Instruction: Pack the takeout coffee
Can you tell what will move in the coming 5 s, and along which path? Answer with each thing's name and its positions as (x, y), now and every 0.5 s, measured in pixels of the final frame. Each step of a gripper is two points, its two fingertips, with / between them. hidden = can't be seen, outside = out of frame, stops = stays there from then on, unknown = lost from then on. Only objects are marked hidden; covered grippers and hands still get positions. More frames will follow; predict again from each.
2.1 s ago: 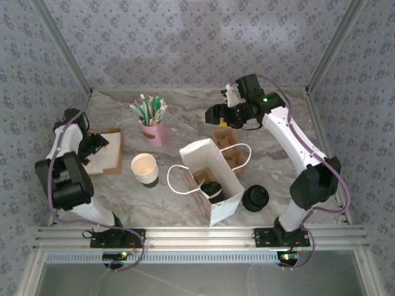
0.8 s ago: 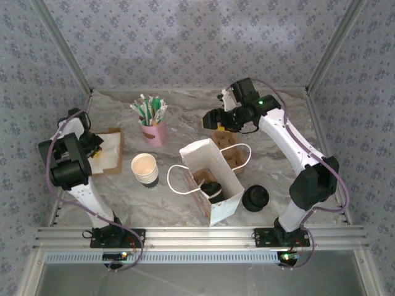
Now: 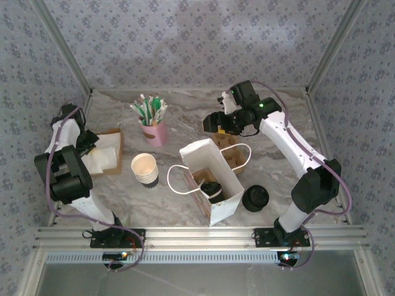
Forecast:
white paper napkin: (93, 155) (91, 154) (89, 146) (95, 128) (117, 114) (153, 111) (188, 109) (190, 106) (192, 103) (202, 111) (206, 135)
robot's left gripper: (90, 151)/(90, 151) (85, 146)/(85, 146) (82, 140)/(82, 140) (82, 121)/(82, 121) (108, 106)/(108, 106) (142, 100)/(142, 100) (177, 100)/(177, 100) (187, 92)/(187, 92) (193, 88)/(193, 88) (180, 88)/(193, 82) (148, 105)/(166, 99)
robot's right gripper: (204, 130)/(218, 132) (204, 130)/(219, 132) (204, 128)/(219, 130) (205, 121)/(219, 122) (205, 109)/(220, 107) (198, 101)/(211, 93) (190, 97)/(200, 85) (188, 108)/(194, 98) (193, 105)/(195, 101) (206, 108)/(206, 108) (215, 137)/(215, 136)

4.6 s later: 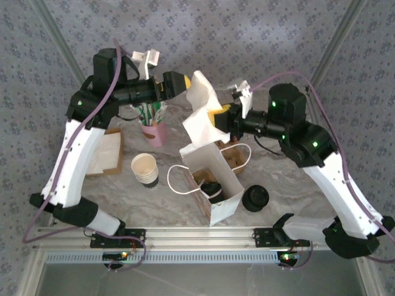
white paper napkin: (204, 113) (206, 140) (207, 154) (208, 165) (209, 176) (212, 183) (208, 184) (208, 180) stops
robot's left gripper: (174, 90)/(189, 83) (146, 109)/(164, 104) (147, 122)/(166, 115) (149, 125)/(169, 119) (154, 128)/(173, 121) (155, 130)/(174, 124) stops
robot's right gripper: (209, 115)/(210, 114) (212, 143)/(213, 142) (214, 161)/(215, 160) (215, 170)/(216, 170) (211, 175)/(211, 174) (216, 180)/(217, 179) (209, 180)/(210, 180) (201, 173)/(212, 175) (206, 169)/(209, 169) (206, 172)/(206, 172) (201, 165)/(213, 167)

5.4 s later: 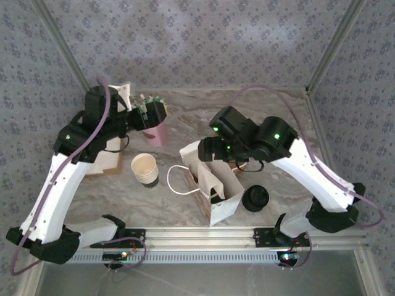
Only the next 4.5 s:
robot's left gripper: (142, 115)/(163, 109) (105, 121)/(130, 112) (86, 142)/(109, 127) (85, 153)/(105, 136) (82, 162)/(102, 145) (82, 162)/(101, 145) (90, 165)/(110, 154) (97, 156)/(118, 148) (110, 143)/(132, 141) (111, 144)/(132, 141)
robot's right gripper: (204, 153)/(228, 153) (244, 130)/(271, 132) (273, 122)/(297, 131) (280, 123)/(300, 135) (280, 125)/(299, 137) (280, 128)/(299, 138) (282, 139)/(301, 150) (277, 138)/(298, 145) (277, 141)/(298, 148) (266, 142)/(288, 144)

